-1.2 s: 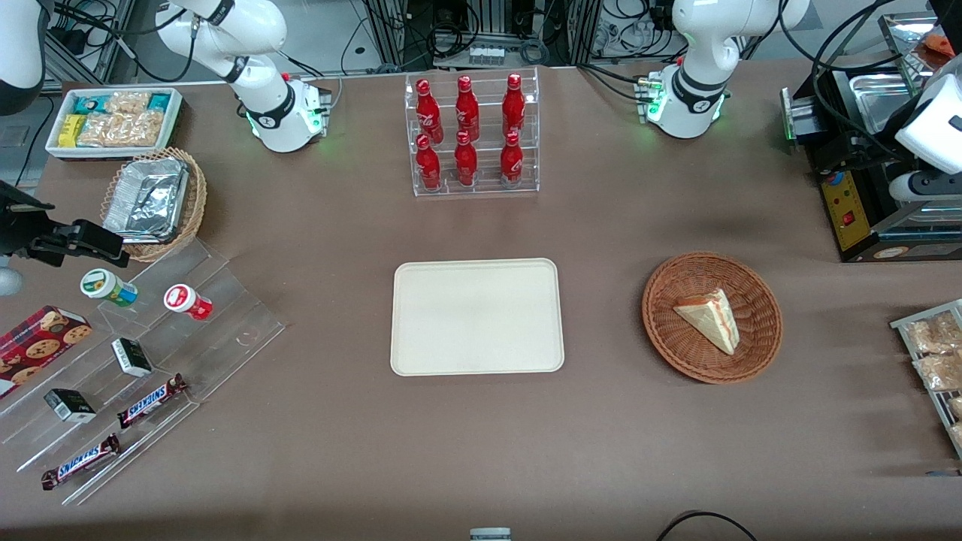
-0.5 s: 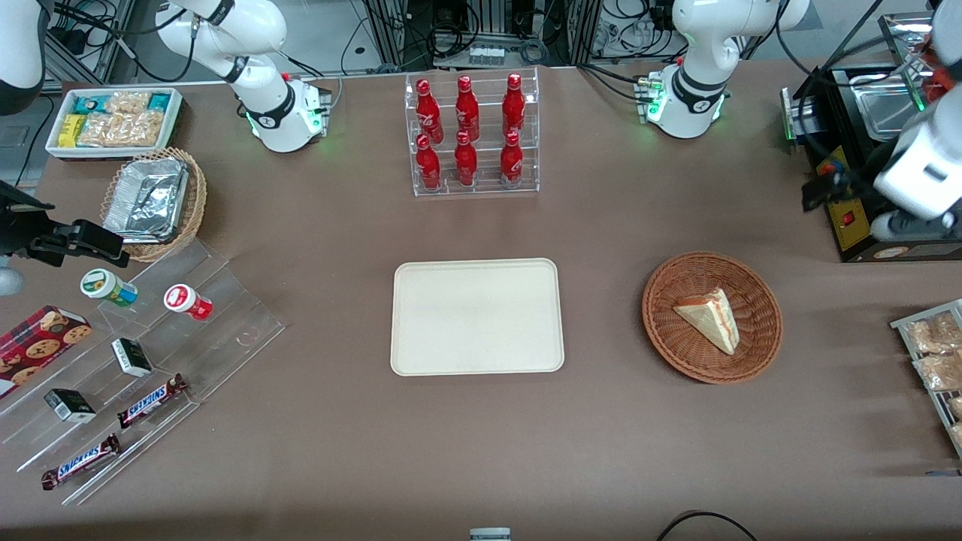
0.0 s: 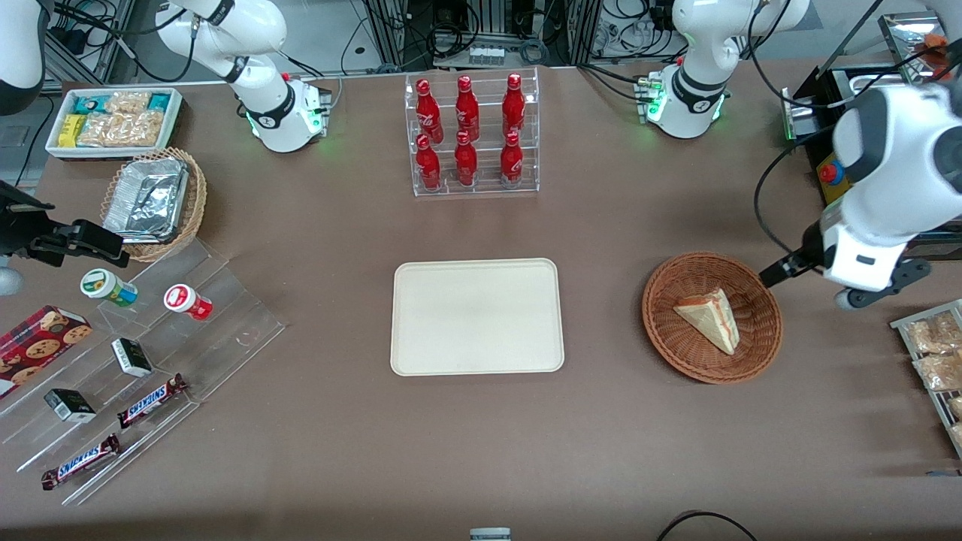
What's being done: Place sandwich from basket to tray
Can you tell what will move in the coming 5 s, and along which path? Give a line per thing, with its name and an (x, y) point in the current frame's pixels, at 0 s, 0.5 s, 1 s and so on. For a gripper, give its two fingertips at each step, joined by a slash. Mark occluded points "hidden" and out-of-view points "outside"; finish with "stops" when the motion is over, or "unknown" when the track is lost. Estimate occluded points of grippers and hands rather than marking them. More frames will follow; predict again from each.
triangular sandwich: (711, 319) (711, 319) (711, 319) (711, 319) (692, 311) (670, 303) (641, 296) (543, 310) (489, 311) (477, 309) (473, 308)
gripper: (766, 283)/(808, 261) (722, 307)/(751, 279) (706, 310)/(734, 283) (700, 314)/(724, 290) (708, 310)/(716, 302) (719, 286)/(724, 282) (634, 270)/(641, 267) (532, 280)/(539, 278) (483, 284)/(490, 283) (471, 284)/(477, 283) (464, 291)/(482, 290)

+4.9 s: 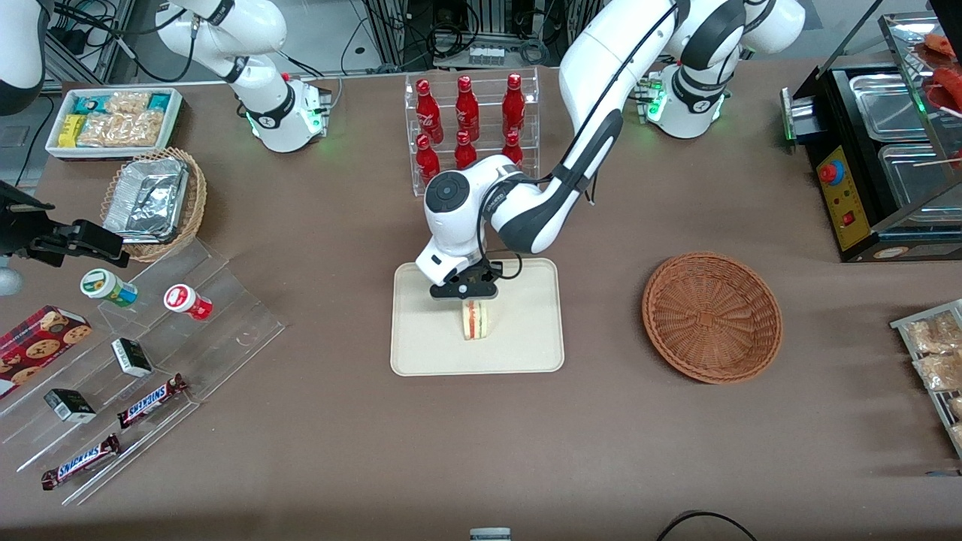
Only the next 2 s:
gripper: (469, 289)/(480, 288) (461, 292)/(502, 288) (529, 282)/(578, 267) (631, 264)/(687, 245) (742, 233)/(804, 220)

